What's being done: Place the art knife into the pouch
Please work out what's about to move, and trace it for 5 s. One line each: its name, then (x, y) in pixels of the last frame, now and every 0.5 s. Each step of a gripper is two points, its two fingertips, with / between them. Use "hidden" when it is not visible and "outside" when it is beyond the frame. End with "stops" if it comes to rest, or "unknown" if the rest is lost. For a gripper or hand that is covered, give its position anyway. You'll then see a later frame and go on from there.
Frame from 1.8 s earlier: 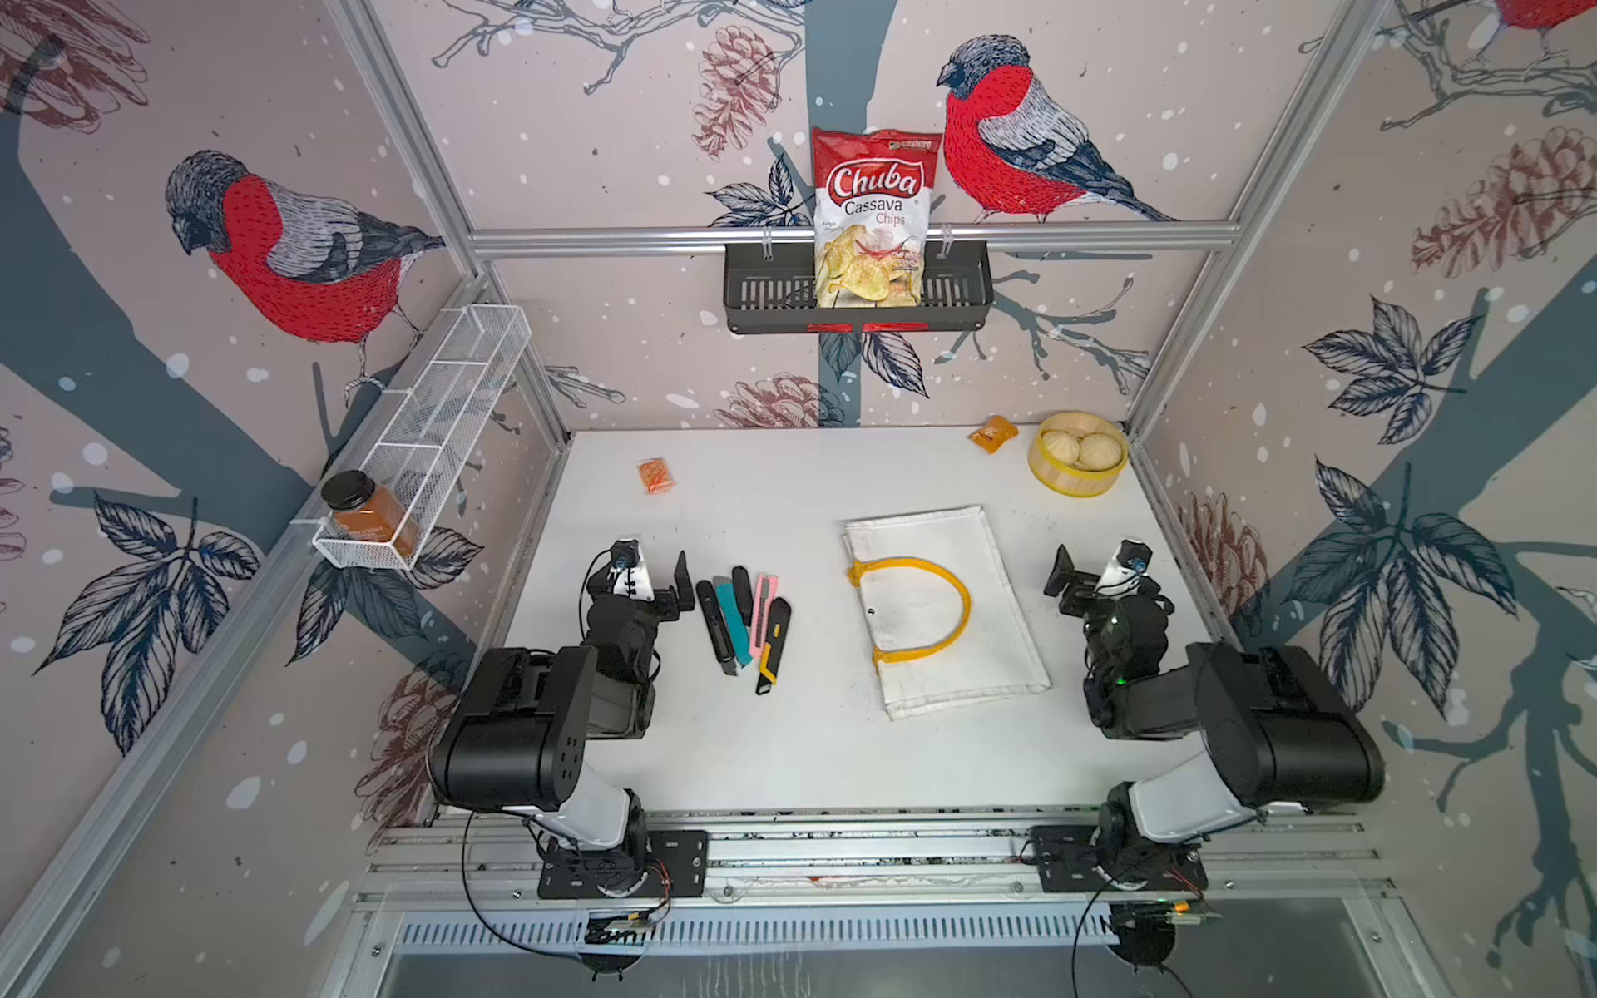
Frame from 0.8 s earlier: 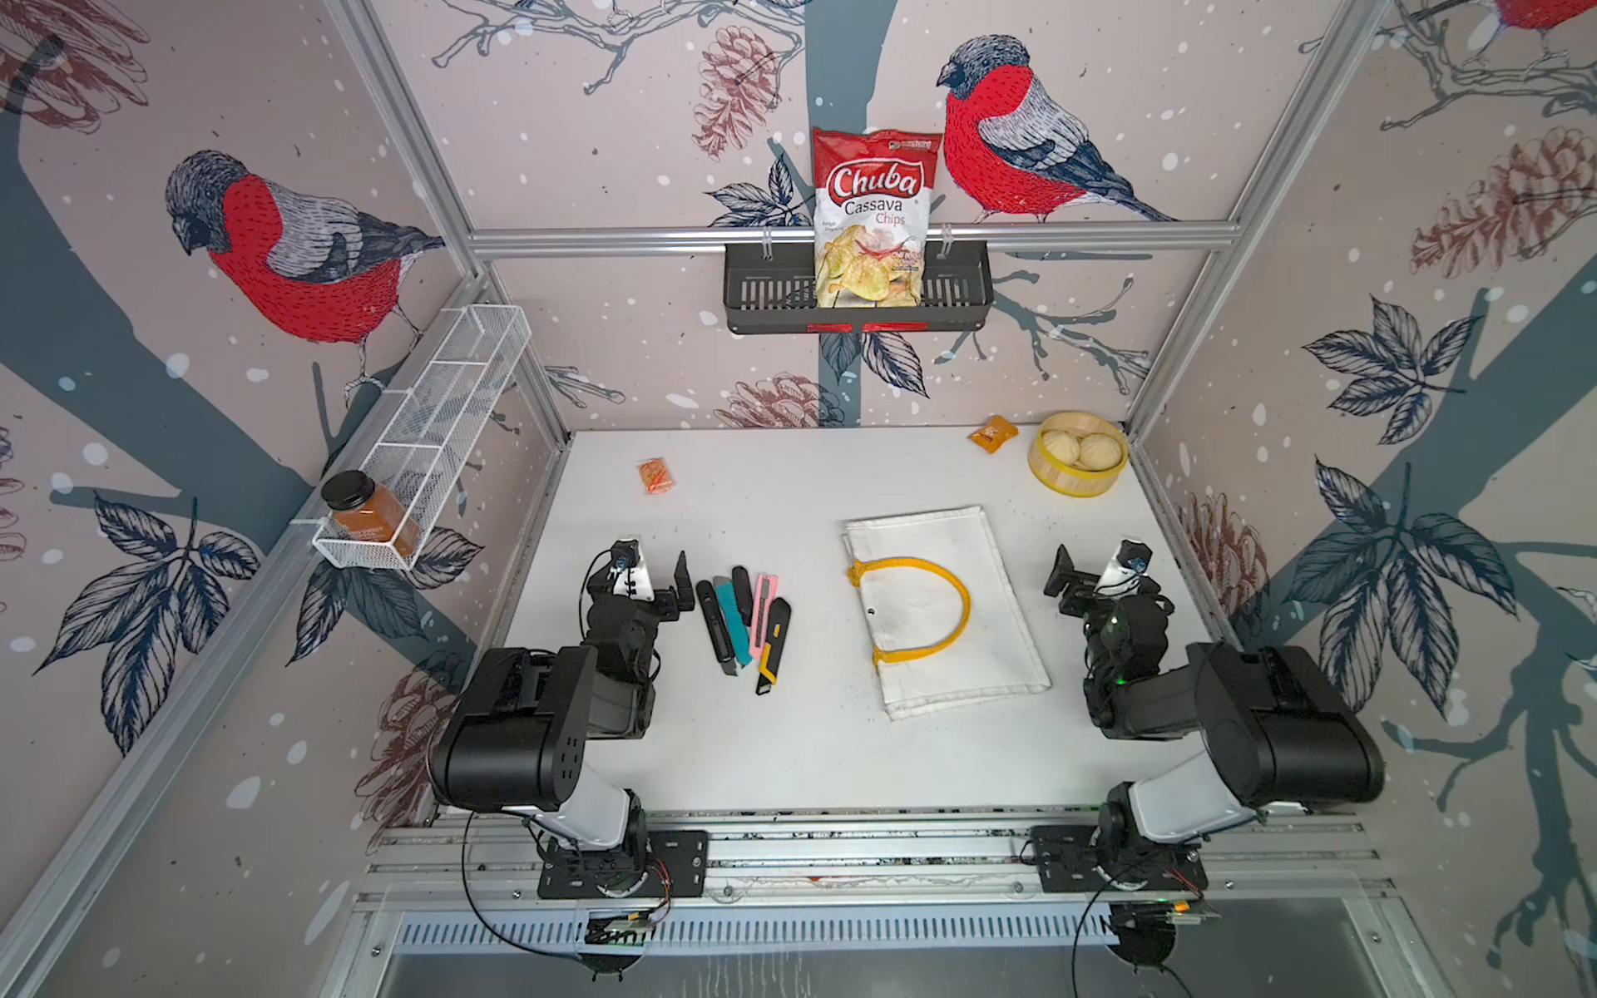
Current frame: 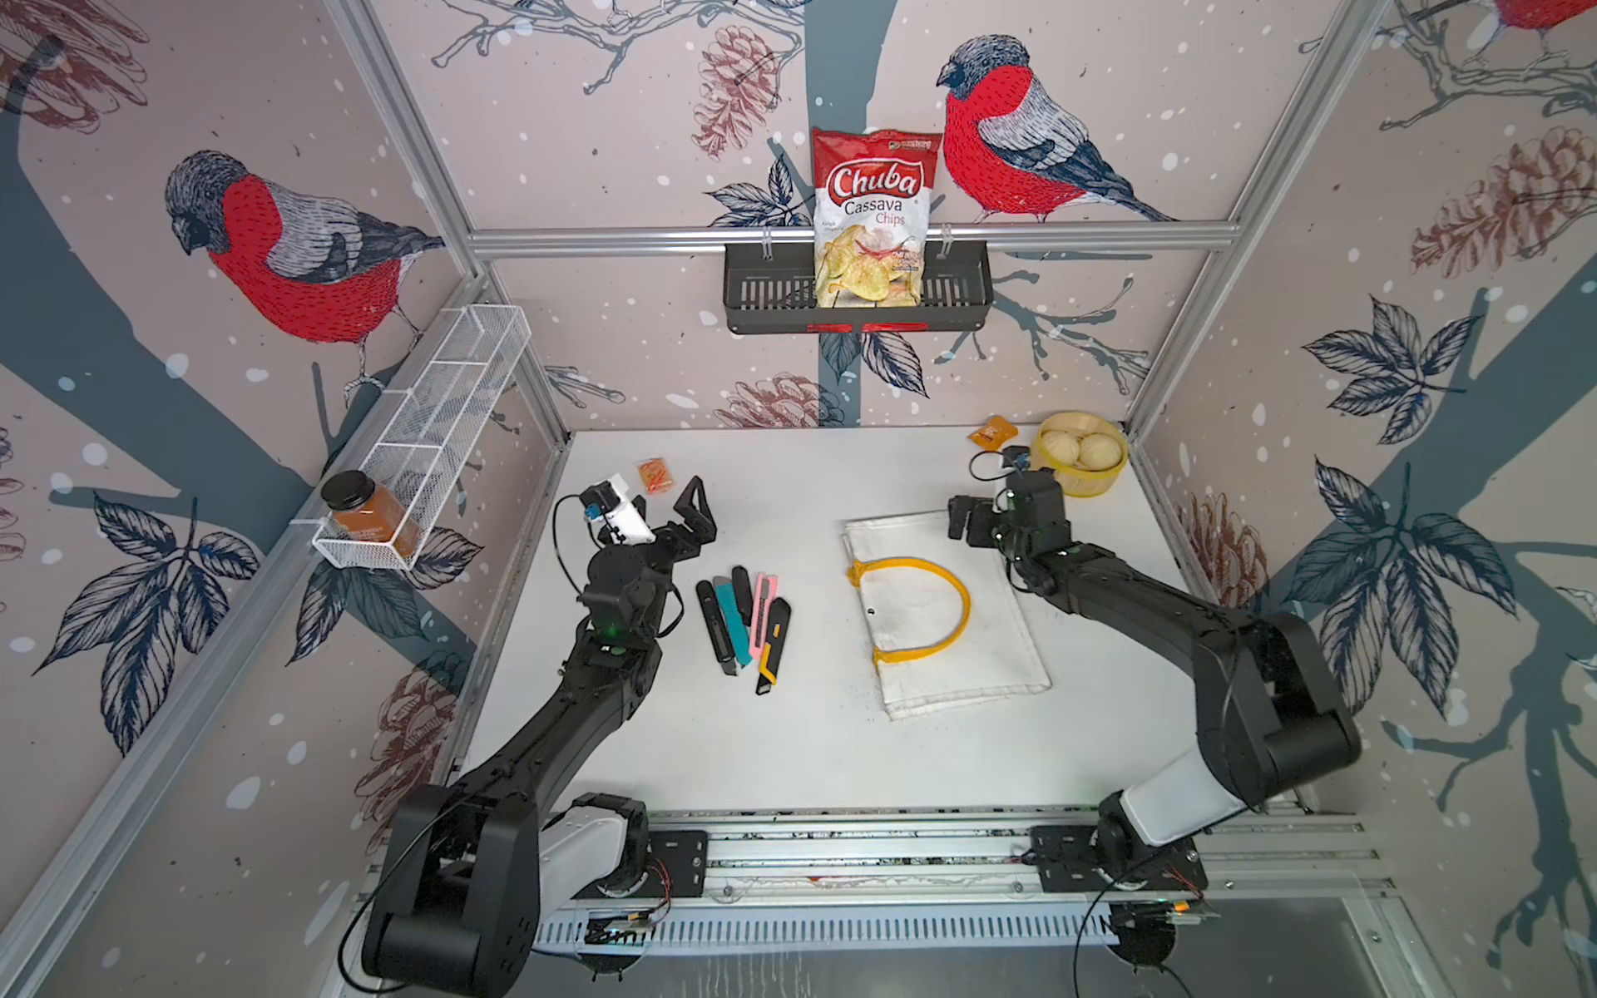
white pouch with yellow handles: (943, 609) (947, 622) (948, 631) (946, 631) (946, 585) (949, 576) (943, 567) (924, 542) (901, 489) (903, 526) (911, 523)
robot's left gripper: (644, 498)/(698, 481) (782, 535)/(830, 525) (802, 564)/(847, 553) (805, 584)/(850, 572) (822, 602)/(859, 584) (862, 598)/(891, 580) (865, 591)/(893, 574) (874, 573)/(889, 564) (892, 495)/(894, 495) (898, 513)/(900, 514) (897, 511)/(898, 512)
robot's right gripper: (952, 504)/(1008, 508) (932, 565)/(974, 566) (939, 575)/(989, 576) (946, 608)/(952, 608) (939, 491)/(943, 491) (946, 471)/(951, 471) (969, 435)/(974, 434) (977, 418)/(981, 418) (1036, 429)/(1049, 432) (968, 465)/(1014, 467) (1035, 437)/(1103, 451)

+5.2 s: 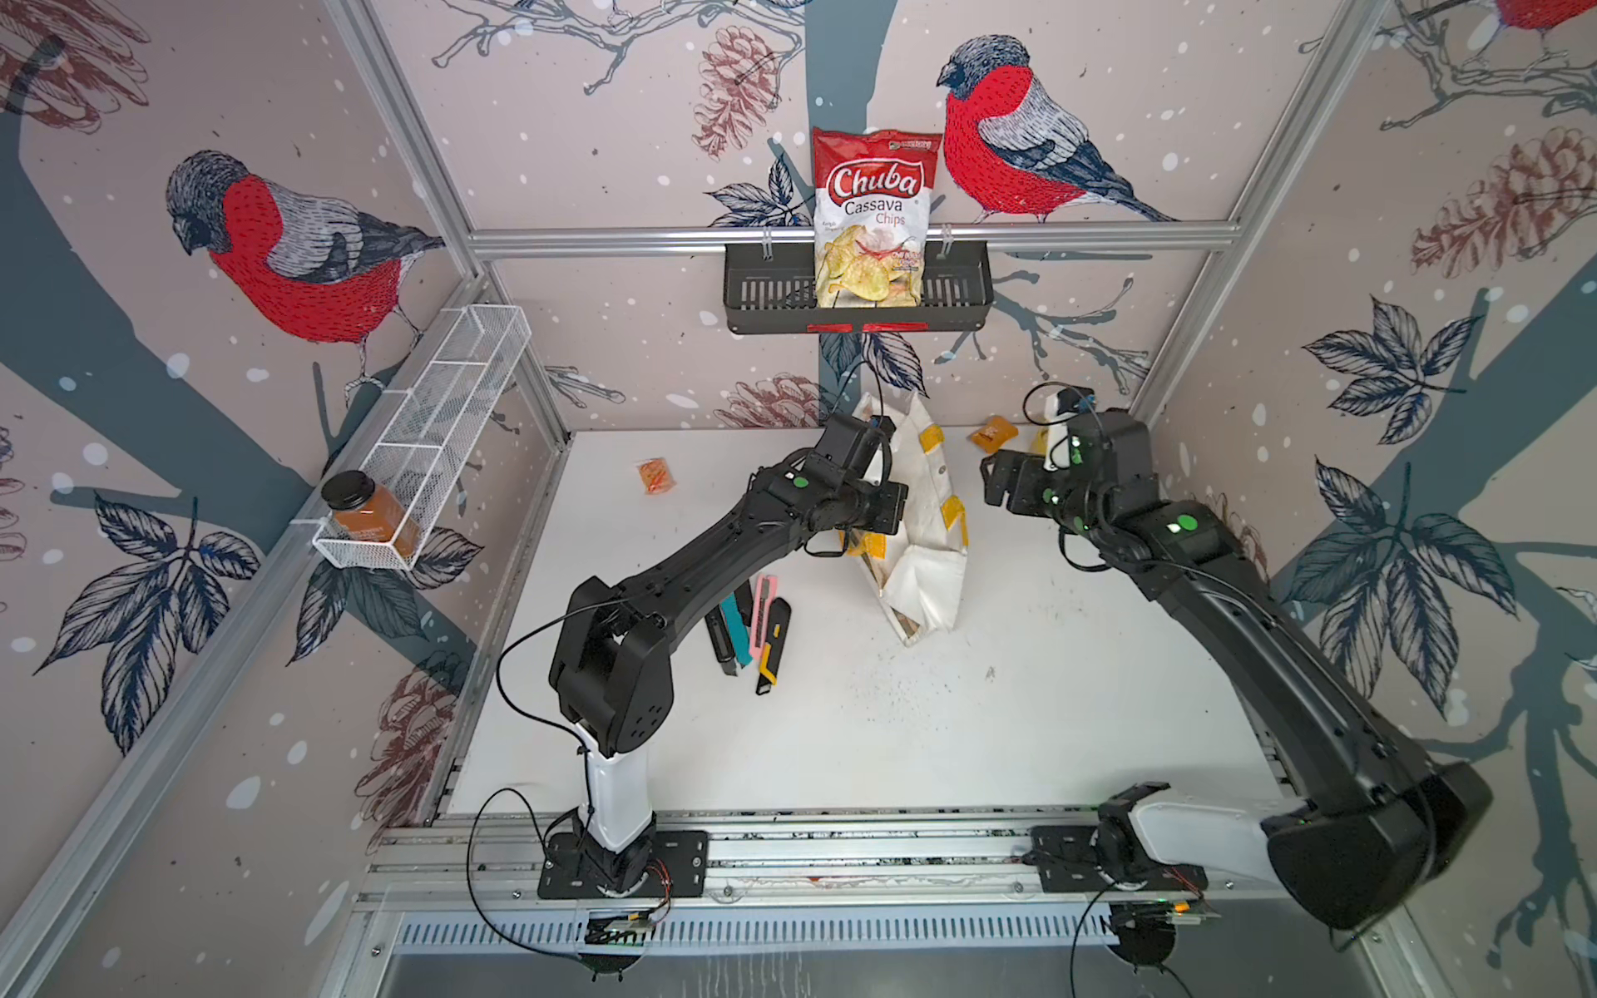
white pouch with yellow handles: (913, 521) (925, 519) (936, 509) (931, 511) (941, 529) (931, 536) (916, 541) (891, 541) (883, 533) stops
robot's left gripper: (901, 508)/(903, 508) (910, 509)/(911, 509) (861, 494)/(863, 494) (818, 492)/(819, 493) (873, 508)/(874, 509) (882, 507)/(884, 507) (882, 504)/(884, 505) (830, 483)/(831, 483) (793, 474)/(795, 474) (841, 497)/(843, 497) (844, 498)/(846, 498)
robot's right gripper: (985, 464)/(1046, 472) (931, 478)/(976, 483) (988, 493)/(991, 493) (1023, 499)/(1026, 500) (1020, 464)/(1064, 468) (934, 476)/(969, 476) (889, 540)/(917, 540) (879, 571)/(909, 571) (901, 568)/(932, 565) (850, 513)/(889, 501) (922, 456)/(971, 459)

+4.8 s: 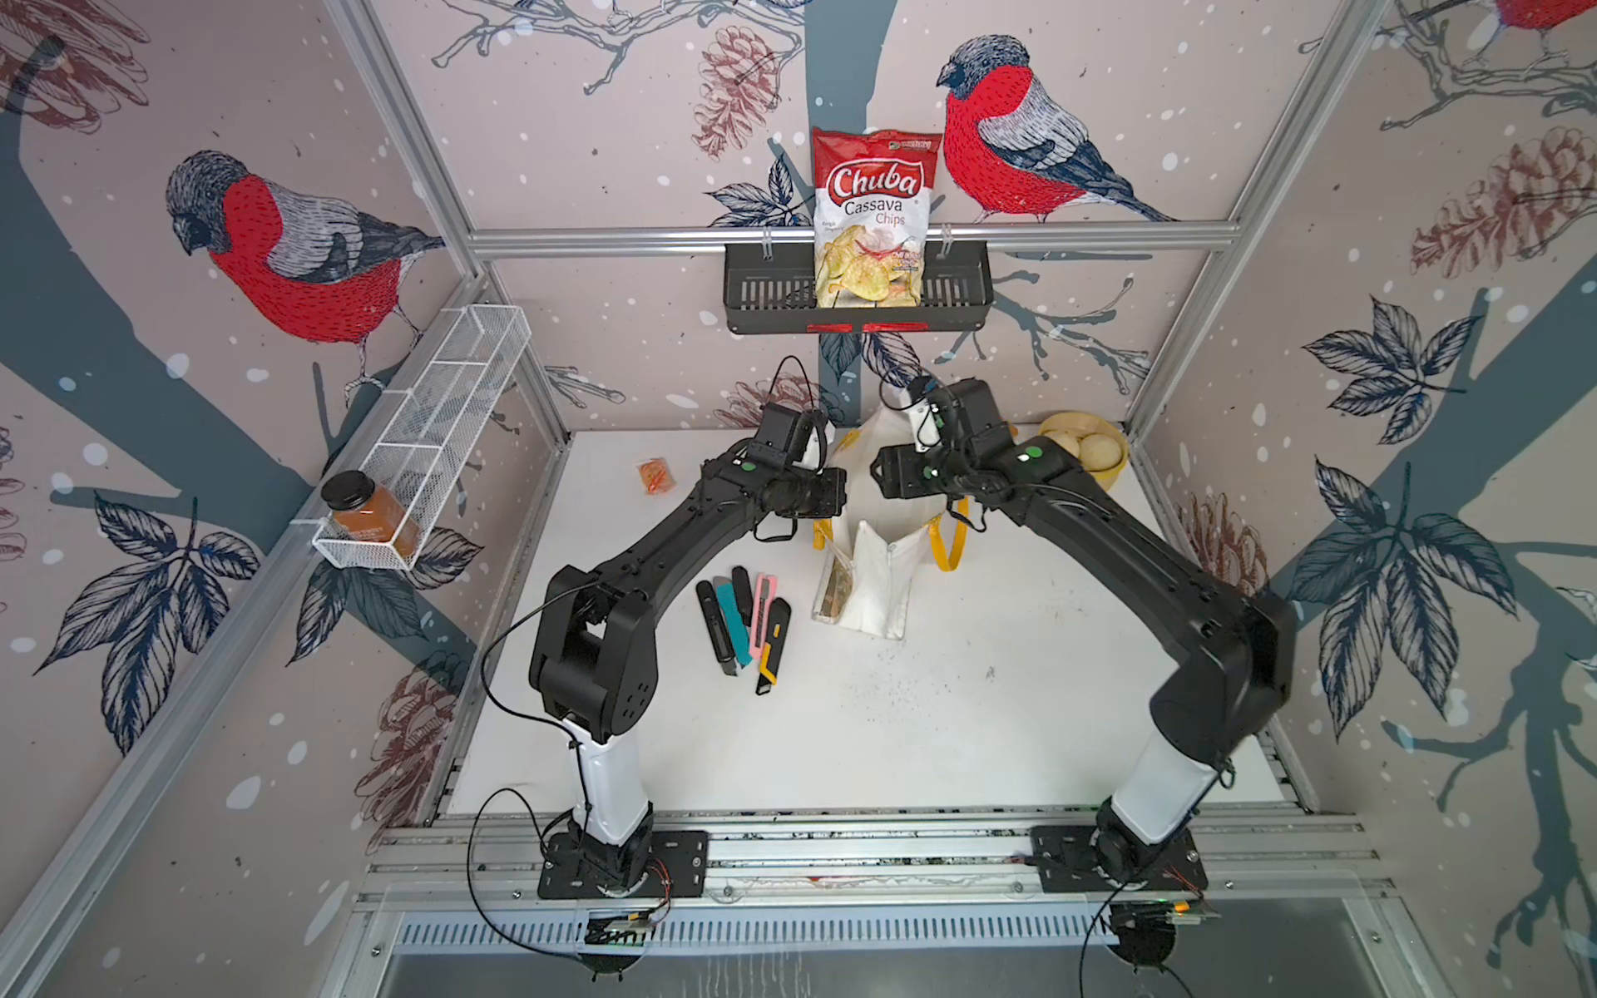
white pouch with yellow handles: (881, 526) (886, 521) (904, 511) (912, 516) (907, 538) stops
black and yellow art knife: (774, 644) (774, 644) (774, 644) (774, 644) (774, 644) (774, 644) (774, 644) (774, 644) (774, 644) (776, 641) (782, 610)
robot's left gripper: (844, 499)/(846, 499) (843, 499)/(845, 499) (839, 496)/(841, 496) (820, 513)/(822, 513) (837, 520)/(854, 521) (809, 469)/(844, 472) (756, 587)/(790, 588) (760, 629)/(792, 630) (765, 642)/(789, 644) (772, 640)/(791, 643) (778, 615)/(793, 617)
robot's right gripper: (872, 470)/(916, 465) (934, 477)/(979, 484) (950, 504)/(953, 505) (1011, 492)/(1013, 492) (973, 517)/(975, 517) stops

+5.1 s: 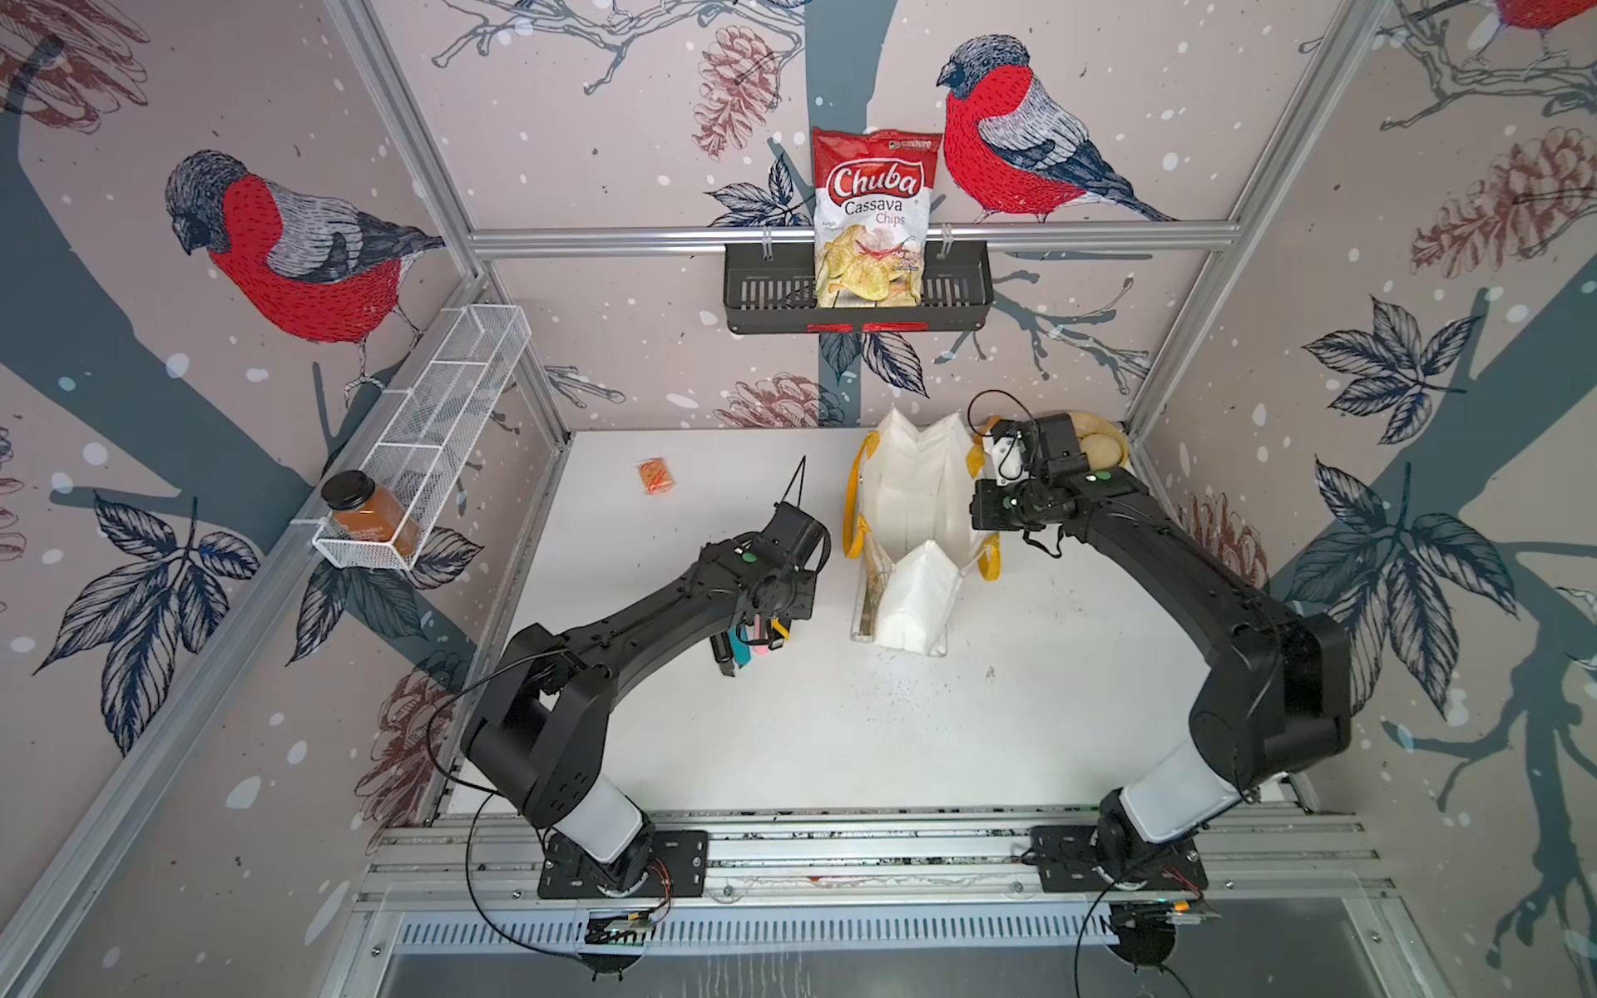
black and yellow art knife: (783, 601) (819, 520) (856, 475) (873, 494) (881, 506) hidden hidden hidden hidden (905, 571) (906, 571)
robot's left gripper: (780, 593)/(796, 595) (814, 479)/(831, 482) (867, 457)/(885, 461) (873, 489)/(890, 493) (897, 493)/(913, 497) (899, 523)/(914, 527) (900, 539)/(914, 544) (886, 532)/(915, 543) (881, 494)/(918, 506) (818, 500)/(857, 509) (764, 559)/(802, 566)
robot's right gripper: (970, 510)/(972, 510) (948, 509)/(950, 509) (918, 516)/(920, 516) (921, 511)/(923, 511) (918, 511)/(919, 510) (926, 504)/(928, 504) (956, 502)/(958, 502) stops

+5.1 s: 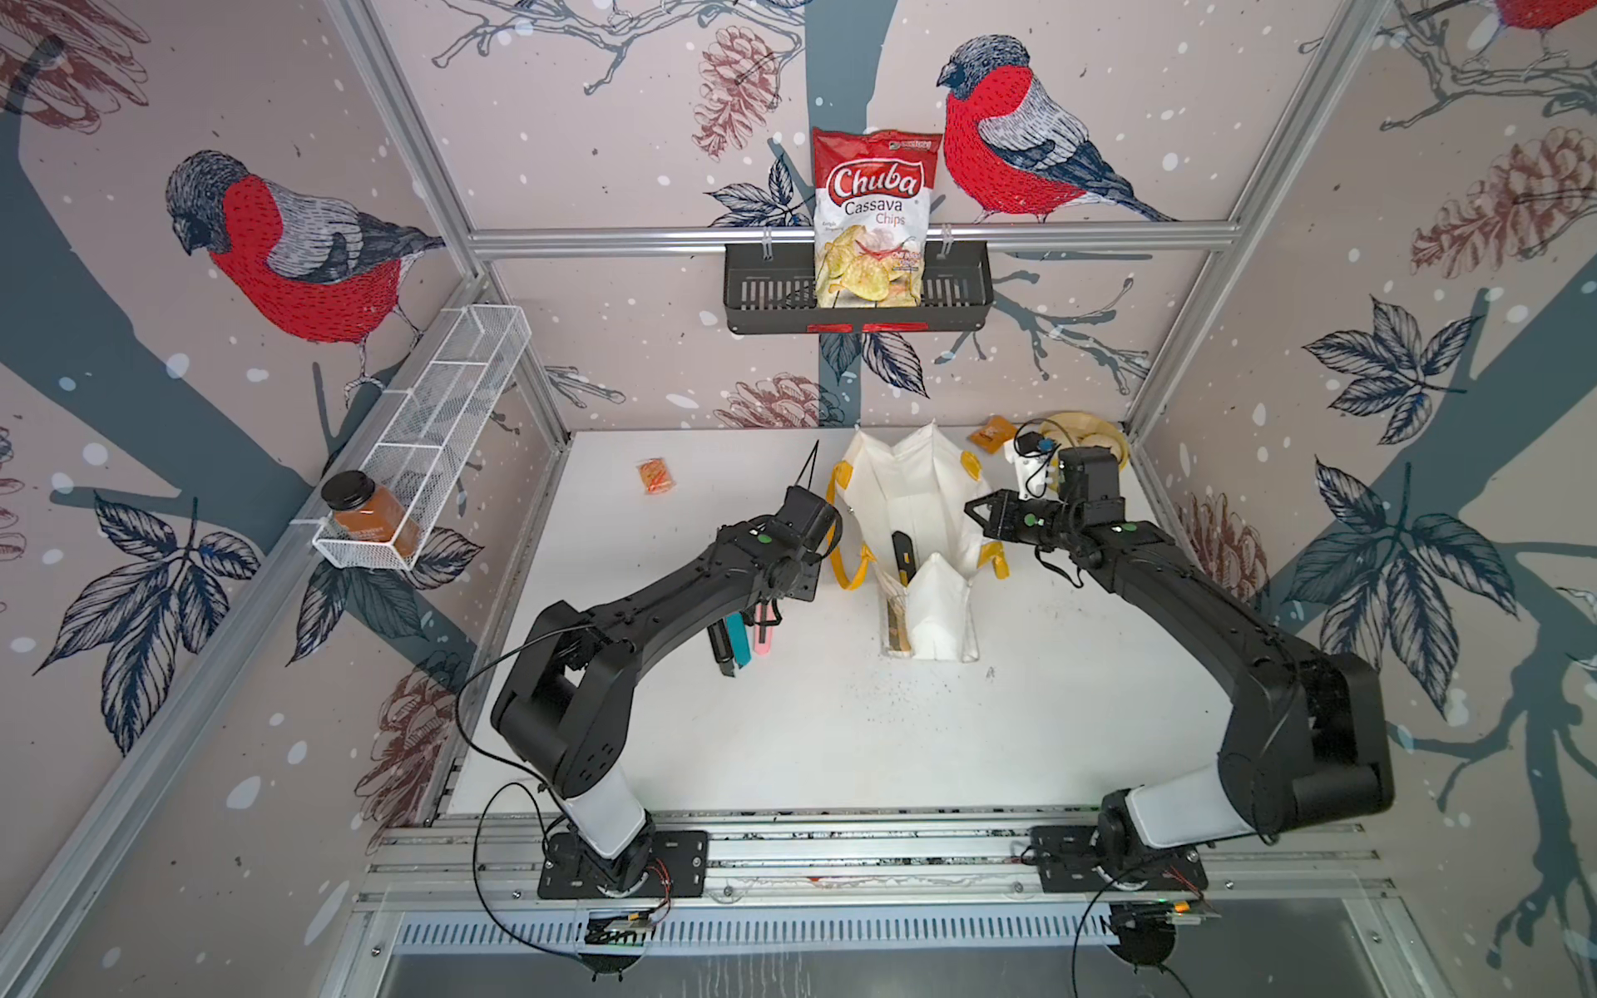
pink art knife: (766, 611) (766, 611) (766, 611) (769, 611) (776, 609) (789, 564) (843, 474) (911, 469) (925, 513) (926, 533) (922, 548)
robot's left gripper: (767, 567)/(803, 575) (755, 594)/(790, 600) (756, 601)/(788, 605) (765, 595)/(785, 598) (769, 593)/(786, 595) (776, 540)/(794, 542) (839, 438)/(858, 441) (914, 444)/(932, 451) (937, 486)/(953, 494) (942, 494)/(958, 502) (927, 531)/(942, 539)

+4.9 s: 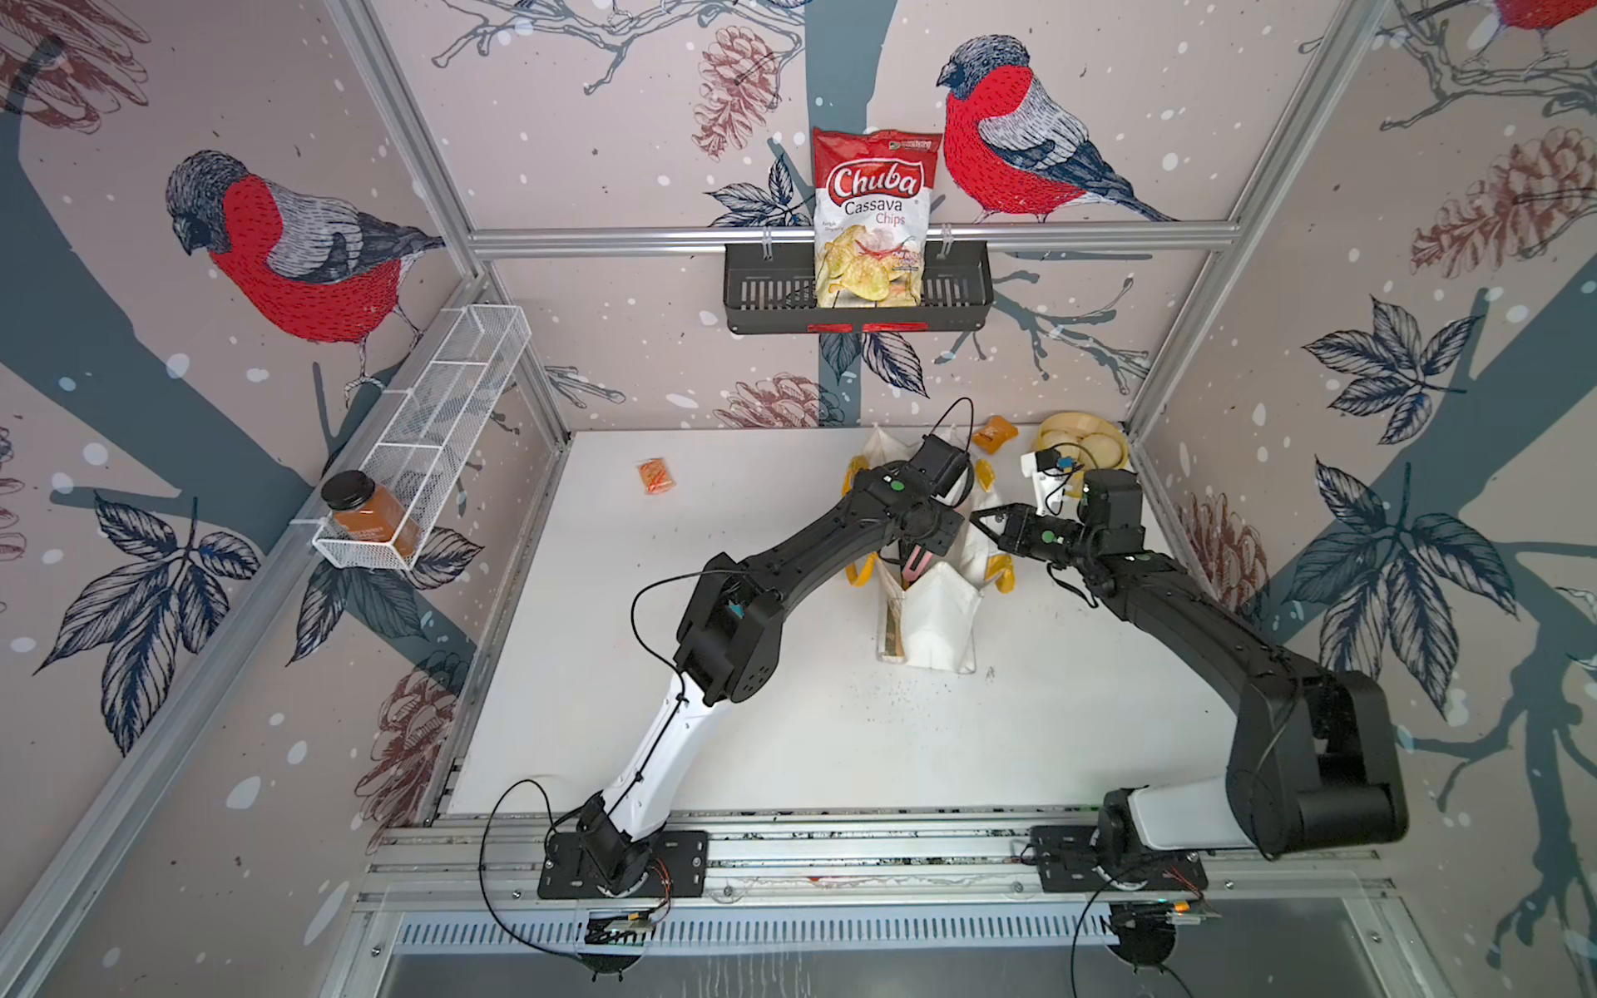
short black art knife: hidden hidden hidden hidden (749, 596) (749, 596) (749, 596) (749, 596) (756, 596) (772, 565) (820, 491)
robot's left gripper: (930, 524)/(945, 533) (920, 545)/(935, 554) (913, 543)/(943, 561) (910, 482)/(945, 500) (815, 474)/(856, 486) (727, 547)/(766, 548) (738, 584)/(771, 582) (742, 594)/(772, 592) (749, 591)/(767, 591) (766, 566)/(784, 567) (822, 466)/(842, 468)

